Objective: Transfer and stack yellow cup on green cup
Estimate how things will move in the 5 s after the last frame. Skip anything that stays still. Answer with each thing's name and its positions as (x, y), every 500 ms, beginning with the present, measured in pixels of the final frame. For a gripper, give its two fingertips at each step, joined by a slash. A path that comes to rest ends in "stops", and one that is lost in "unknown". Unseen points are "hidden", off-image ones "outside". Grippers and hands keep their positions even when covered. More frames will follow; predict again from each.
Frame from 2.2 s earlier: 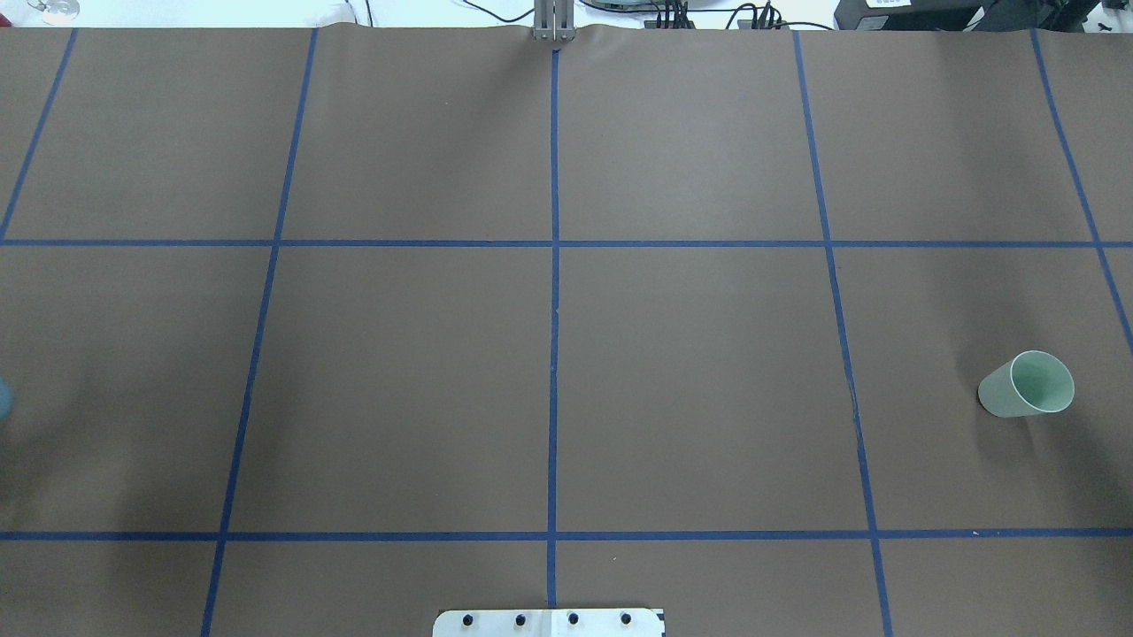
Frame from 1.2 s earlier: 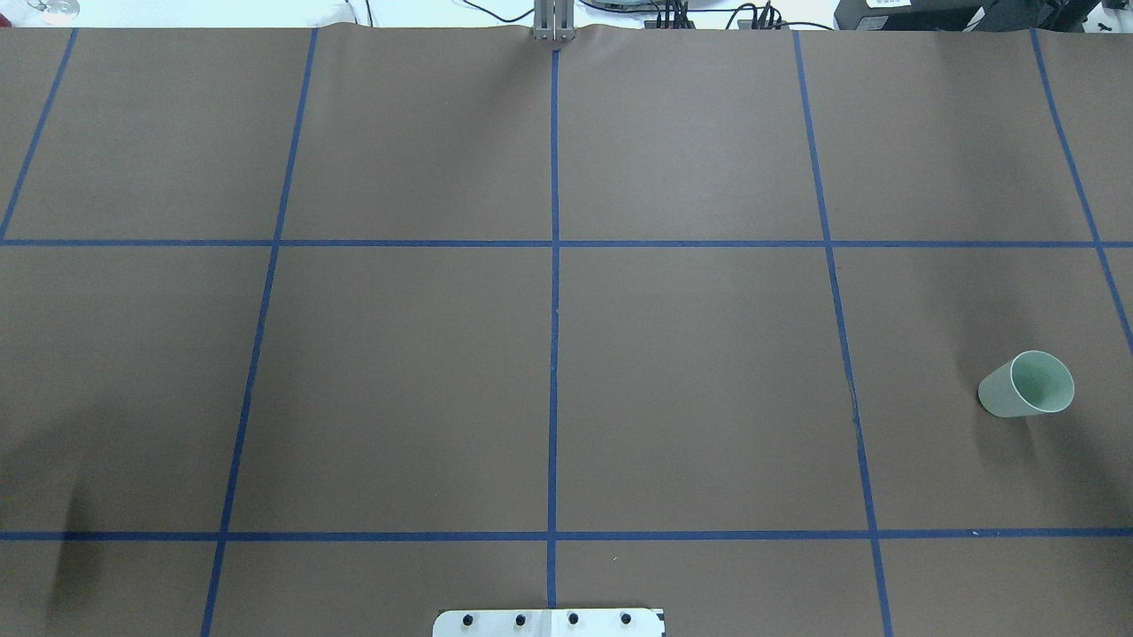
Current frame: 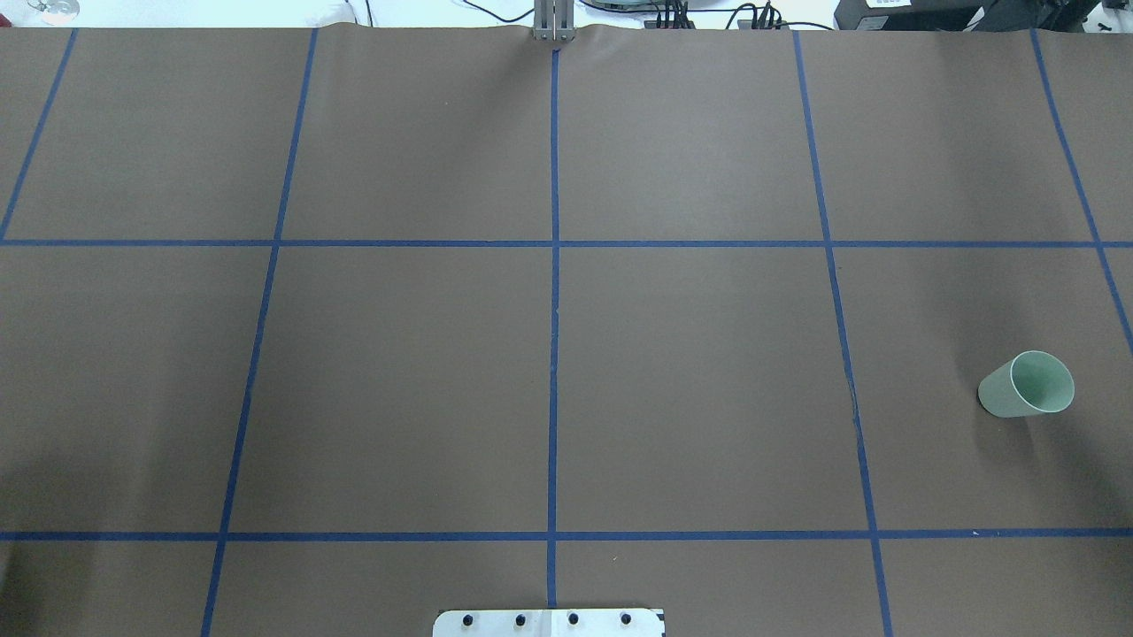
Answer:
yellow cup: hidden hidden hidden hidden hidden hidden (202, 122) (403, 96) (513, 120) (549, 150) (539, 178)
robot's left gripper: outside outside outside outside outside outside (184, 143)/(237, 134) (399, 104)/(448, 114) (499, 126)/(544, 145) (540, 143)/(575, 181) (526, 158)/(558, 203)
robot's right gripper: outside outside outside outside outside (1111, 245)/outside (1014, 166)/(1075, 154) (885, 107)/(951, 107) (751, 113)/(822, 123) (655, 158)/(728, 166) (628, 192)/(701, 199)

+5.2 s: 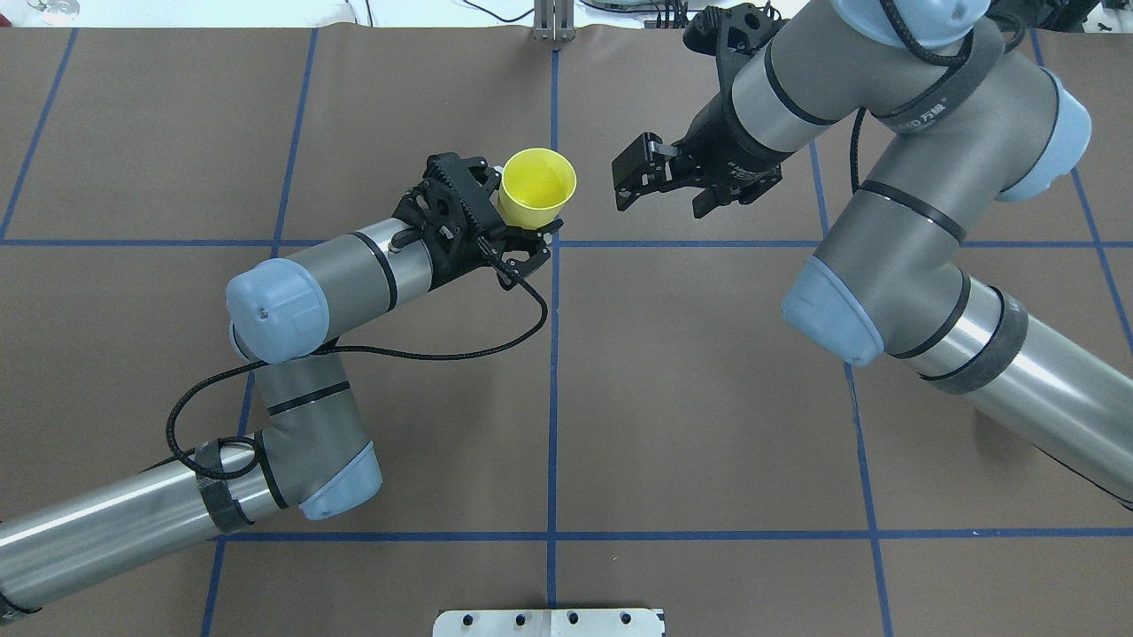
yellow cup: (535, 191) (552, 218) (569, 245) (583, 267) (587, 273) (590, 278) (645, 248) (716, 207) (831, 234) (955, 275) (1069, 316)
robot's left gripper: (530, 177)/(561, 223) (557, 231)/(582, 281) (572, 245)/(596, 295) (580, 254)/(604, 305) (588, 259)/(612, 311) (591, 264)/(616, 316) (587, 263)/(616, 318) (576, 244)/(616, 313) (564, 232)/(608, 300) (542, 219)/(592, 278) (533, 216)/(584, 272)
robot's right gripper: (623, 203)/(693, 209) (614, 220)/(681, 227) (605, 243)/(671, 249) (601, 265)/(660, 268) (601, 273)/(650, 275) (606, 278)/(637, 280) (630, 265)/(635, 266) (741, 204)/(744, 205) (931, 191)/(933, 192) (1083, 275)/(1086, 277) (1114, 324)/(1117, 325)

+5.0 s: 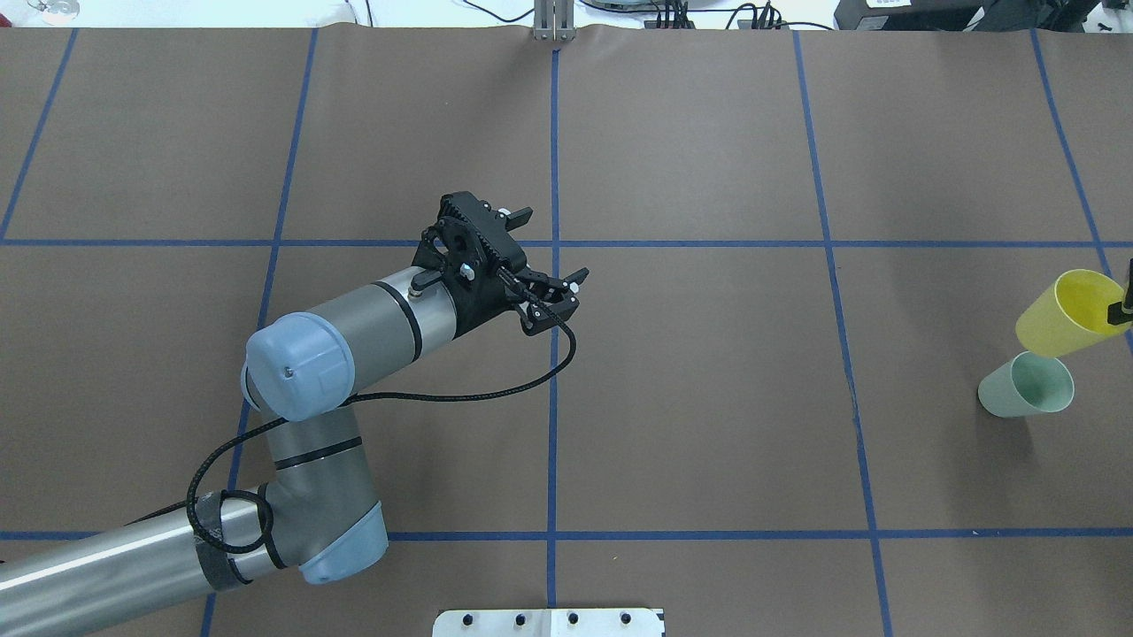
yellow cup: (1069, 313) (1071, 347) (1076, 361) (1073, 363) (1058, 368) (1040, 379) stops
robot's left gripper: (533, 216)/(585, 272) (532, 217)/(583, 272) (531, 216)/(583, 271) (532, 215)/(583, 270) (532, 213)/(584, 268) (468, 202)/(524, 250) (311, 180)/(370, 215) (138, 141)/(206, 167) outside/(30, 133) outside outside
robot's right gripper: (1115, 321)/(1118, 321) (1115, 353)/(1118, 353) (1120, 363)/(1123, 364) (1117, 364)/(1120, 364) (1109, 361)/(1115, 362) (1084, 341)/outside (1091, 278)/outside (1086, 246)/outside (1103, 240)/outside outside outside

